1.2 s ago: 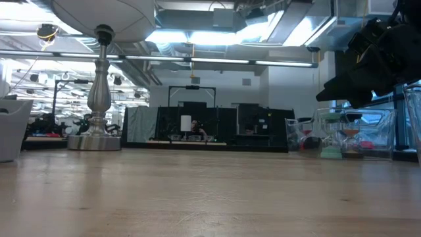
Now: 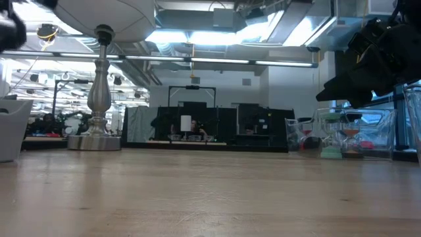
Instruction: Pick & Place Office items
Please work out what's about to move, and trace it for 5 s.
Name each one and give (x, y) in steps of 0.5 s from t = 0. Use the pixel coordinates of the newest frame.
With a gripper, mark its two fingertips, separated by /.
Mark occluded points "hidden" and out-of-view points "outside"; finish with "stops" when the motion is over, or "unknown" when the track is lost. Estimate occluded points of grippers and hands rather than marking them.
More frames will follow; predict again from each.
robot's left gripper: outside outside (98, 33)/(84, 22) (111, 59)/(104, 54) (114, 67)/(109, 64) (114, 67)/(109, 64) (114, 67)/(109, 64) (114, 67)/(109, 64) (117, 75)/(117, 73) (116, 78)/(117, 77) (116, 78)/(117, 77)
robot's right gripper: (324, 87)/(317, 98) (324, 87)/(317, 98) (324, 87)/(317, 98) (324, 87)/(317, 98) (324, 87)/(317, 98) (325, 67)/(317, 83) (335, 23)/(324, 49) (338, 55)/(329, 74) (323, 59)/(325, 75) stops

